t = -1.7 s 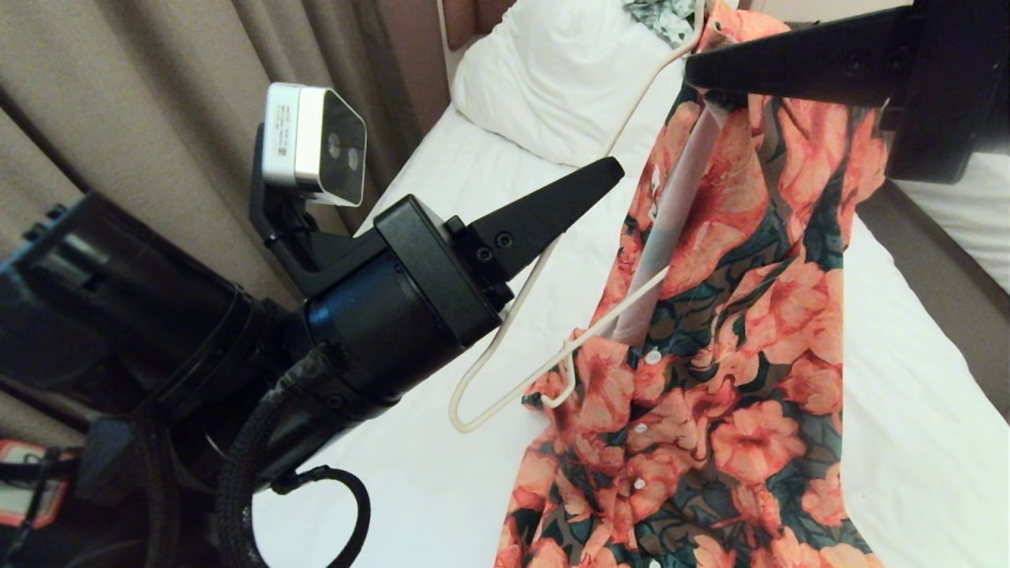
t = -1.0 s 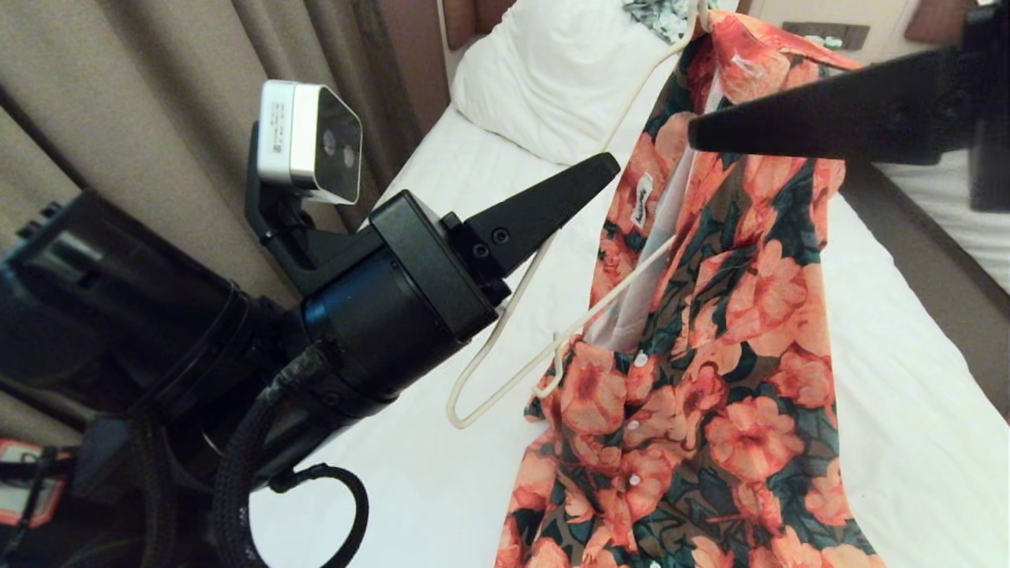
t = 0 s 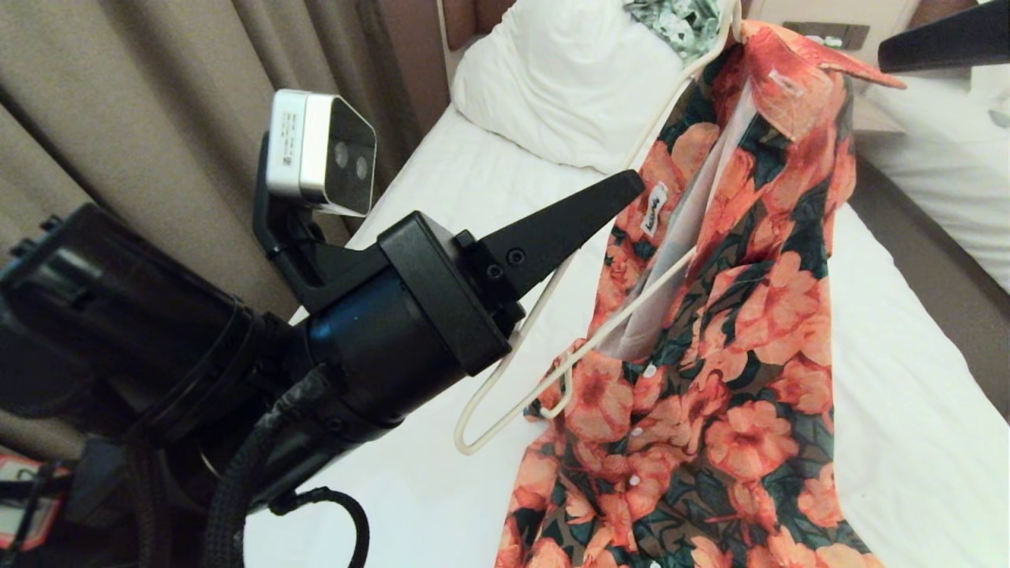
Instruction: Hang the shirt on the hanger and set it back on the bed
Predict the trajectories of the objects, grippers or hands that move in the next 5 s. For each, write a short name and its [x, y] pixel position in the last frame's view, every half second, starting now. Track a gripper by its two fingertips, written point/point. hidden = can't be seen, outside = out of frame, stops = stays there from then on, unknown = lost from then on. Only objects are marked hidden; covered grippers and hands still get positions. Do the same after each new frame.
orange floral shirt: [710, 342] [713, 347] [716, 352] [717, 354] [714, 357] [717, 368] [736, 379] [774, 394] [804, 406] [813, 416] [809, 429]
cream wire hanger: [664, 224] [676, 234] [687, 244] [694, 250] [696, 257] [725, 277] [758, 291] [753, 302] [746, 298] [756, 263] [771, 245]
robot's left gripper: [636, 194]/[638, 193] [674, 234]/[677, 233] [678, 232]/[681, 230] [673, 223]/[676, 221] [675, 230]/[678, 228] [712, 269]/[716, 268] [750, 310]/[755, 310] [743, 307]/[748, 307] [637, 275]/[639, 275] [591, 281]/[593, 282] [535, 243]/[544, 245]
robot's right gripper: [881, 57]/[882, 57] outside [972, 95]/[971, 53] [839, 73]/[871, 20] [811, 102]/[841, 46] [789, 157]/[807, 93] [816, 174]/[821, 103] [839, 187]/[831, 147] [860, 204]/[856, 196] [874, 224]/[870, 216] [857, 256]/[853, 248]

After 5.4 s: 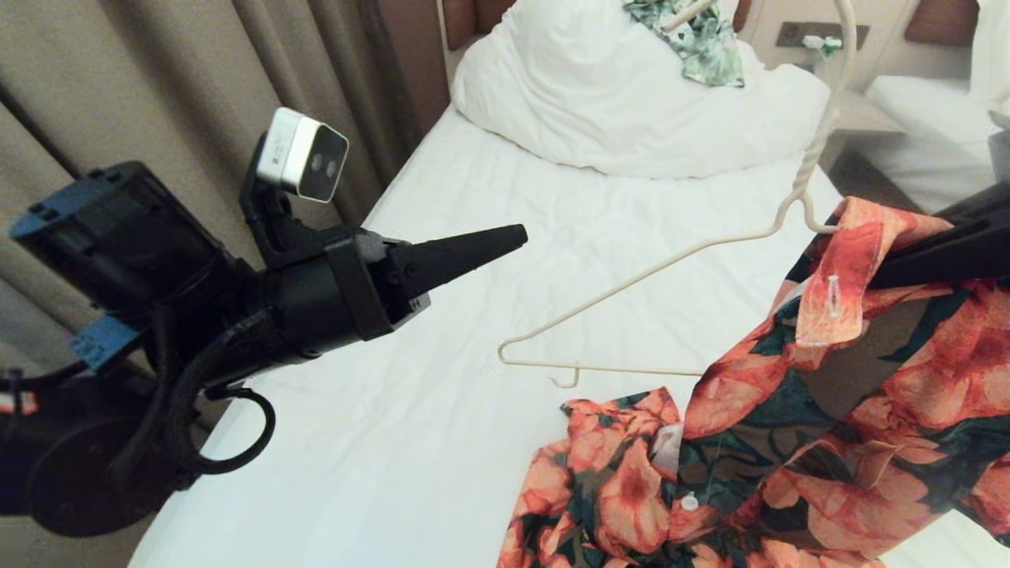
orange floral shirt: [802, 440] [791, 439] [789, 456] [784, 475] [775, 492] [773, 501] [773, 505] [773, 505] [773, 504] [773, 501] [773, 495]
cream wire hanger: [765, 260] [767, 273] [796, 307] [818, 347] [830, 391] [845, 408] [853, 413] [848, 412] [847, 410] [850, 404] [855, 390]
robot's left gripper: [519, 241]/[526, 240] [524, 244]/[524, 244] [555, 276]/[556, 276] [596, 319]/[597, 319] [639, 375]/[640, 375] [676, 461]/[678, 462] [687, 455]/[747, 483] [678, 443]/[758, 485] [665, 431]/[745, 474] [669, 428]/[711, 449] [672, 440]/[673, 441]
robot's right gripper: [846, 276]/[844, 270] [803, 278]/[802, 273] [830, 312]/[831, 310] [834, 341]/[835, 339] [849, 412]/[851, 409] [882, 433]/[884, 430] [883, 433]/[885, 429] [880, 430]/[883, 427] [880, 430]/[882, 426] [880, 429]/[882, 425] [885, 405]/[887, 401]

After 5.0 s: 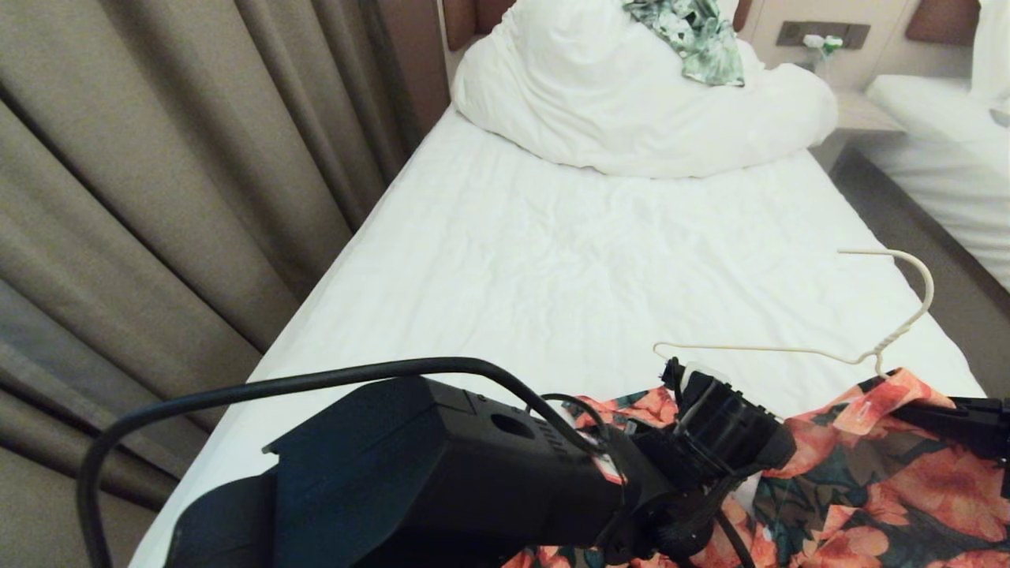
orange floral shirt: [773, 495] [772, 486] [766, 482] [762, 478] [759, 473] [754, 465] [751, 461] [751, 468] [750, 485] [739, 495] [737, 494]
cream wire hanger: [855, 390] [860, 374] [844, 373] [835, 365] [840, 360] [843, 359] [843, 349] [827, 353] [856, 398] [883, 445] [882, 443]
robot's left gripper: [672, 440]/[673, 441] [619, 397]/[620, 398] [573, 366]/[575, 366] [561, 355]/[562, 355] [551, 330]/[552, 330] [536, 297]/[538, 297] [528, 282]/[530, 282] [546, 276]/[548, 277] [574, 361]/[575, 362] [625, 400]/[626, 401] [636, 423]/[637, 424]
robot's right gripper: [885, 405]/[887, 401] [893, 389]/[894, 385] [870, 399]/[871, 395] [858, 385]/[858, 381] [868, 385]/[867, 381] [866, 391]/[865, 385] [864, 380]/[864, 375] [851, 373]/[850, 369] [876, 408]/[877, 404] [918, 490]/[920, 485] [915, 481]/[917, 477]

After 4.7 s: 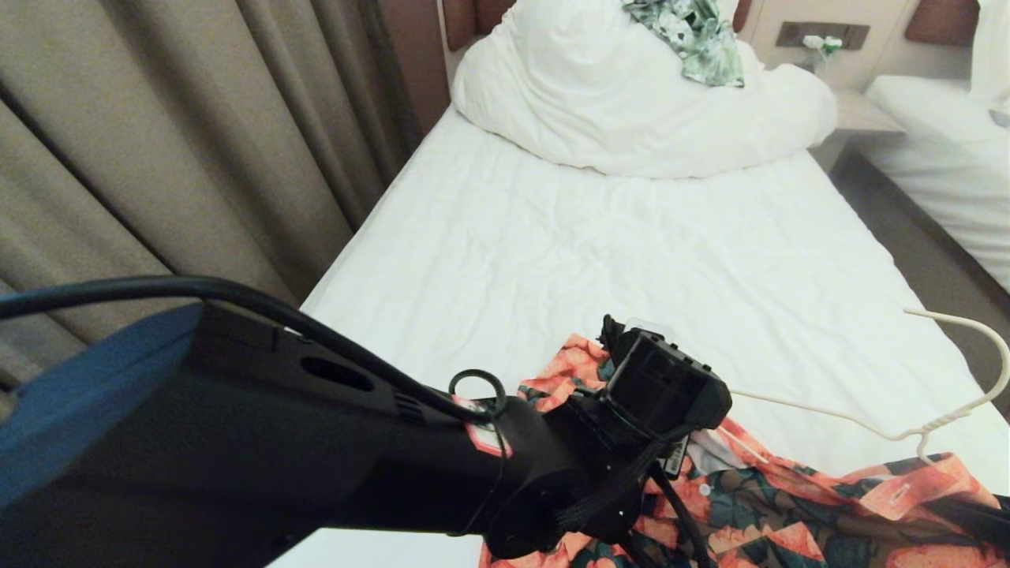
orange floral shirt: [734, 497] [738, 493] [743, 490] [749, 488] stops
cream wire hanger: [892, 461] [877, 434] [863, 425] [850, 417] [847, 413] [846, 411] [846, 408] [848, 406] stops
robot's left gripper: [634, 408]/[635, 408] [637, 426]/[639, 426] [667, 423]/[668, 424] [676, 414]/[701, 425] [641, 393]/[696, 417] [625, 391]/[688, 417] [654, 403]/[656, 404] [654, 405]/[655, 405] [650, 403]/[661, 408] [631, 404]/[680, 425] [640, 414]/[668, 427]
robot's right gripper: [920, 495]/[922, 491] [909, 459]/[911, 456] [877, 436]/[878, 433] [870, 436]/[872, 433] [869, 433]/[870, 430] [869, 430]/[871, 428] [869, 426]/[871, 424] [871, 421]/[873, 419] stops

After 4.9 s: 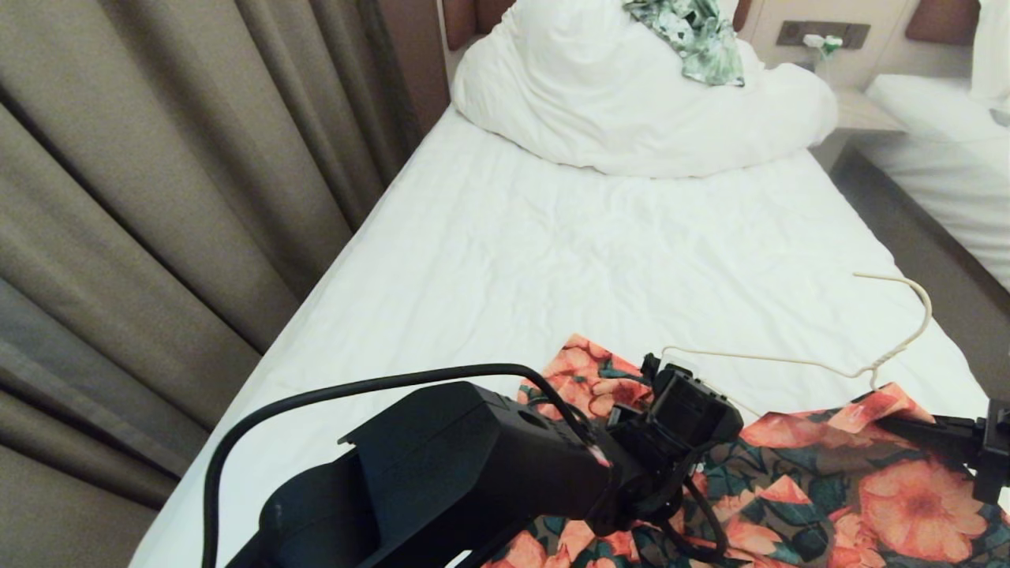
orange floral shirt: [750, 481] [750, 480] [752, 467] [752, 456] [743, 457] [746, 455] [749, 449] [751, 446] [754, 443] [765, 425] [753, 413]
cream wire hanger: [852, 401] [855, 398] [857, 354] [848, 324] [820, 328] [819, 316] [825, 309] [817, 308] [804, 309] [775, 283] [758, 276]
robot's left gripper: [636, 412]/[673, 429] [653, 415]/[654, 415] [650, 368]/[651, 368] [616, 333]/[618, 334] [604, 309]/[606, 310] [600, 310]/[601, 310] [577, 315]/[578, 315] [567, 291]/[568, 292] [613, 257]/[614, 258] [656, 274]/[657, 274] [661, 251]/[663, 251]
robot's right gripper: [874, 418]/[876, 416] [875, 417]/[877, 414] [886, 378]/[887, 376] [866, 348]/[867, 346] [840, 353]/[840, 352] [836, 341]/[836, 339] [842, 336]/[842, 335] [838, 343]/[837, 341] [825, 343]/[824, 341] [802, 292]/[801, 291] [755, 254]/[753, 253]

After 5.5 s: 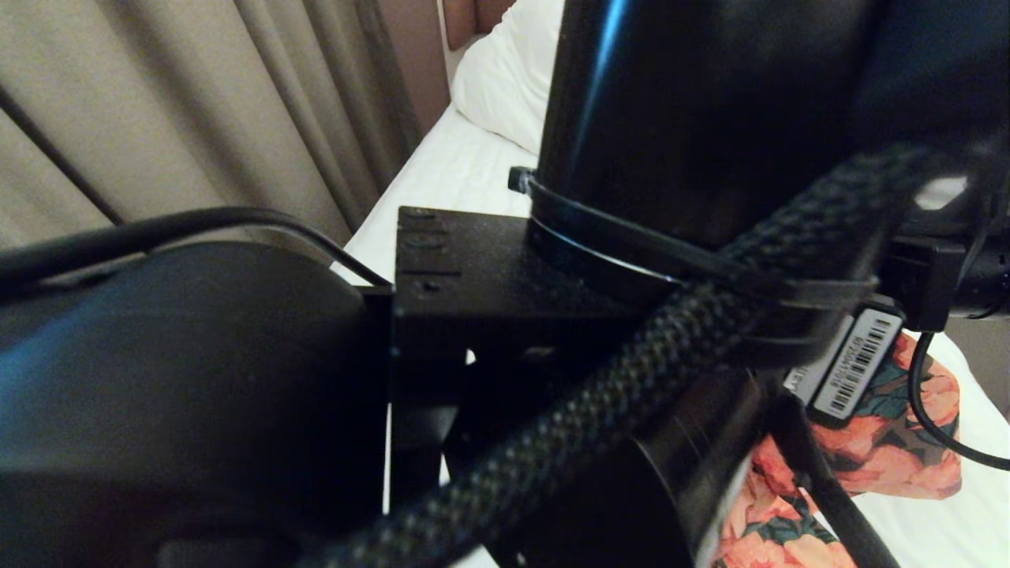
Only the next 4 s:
orange floral shirt: [742, 402] [729, 402] [734, 414] [731, 418] [718, 426] [719, 429] [730, 434] [729, 437] [711, 441]
cream wire hanger: [742, 268] [735, 275] [742, 289] [740, 290] [734, 297] [730, 299] [727, 304] [722, 309] [709, 316]
robot's left gripper: [754, 277]/[756, 278] [883, 340]/[886, 341] [898, 397]/[906, 401] [823, 369]/[942, 437] [704, 364]/[852, 464] [658, 310]/[805, 392] [633, 311]/[713, 354] [662, 295]/[665, 296] [681, 278]/[689, 281]
robot's right gripper: [740, 266]/[738, 264] [756, 304]/[753, 302] [771, 333]/[767, 329] [769, 332]/[765, 328] [765, 323]/[761, 320] [763, 320]/[760, 317] [762, 315]/[759, 312] [759, 316]/[756, 313] [729, 331]/[726, 327]

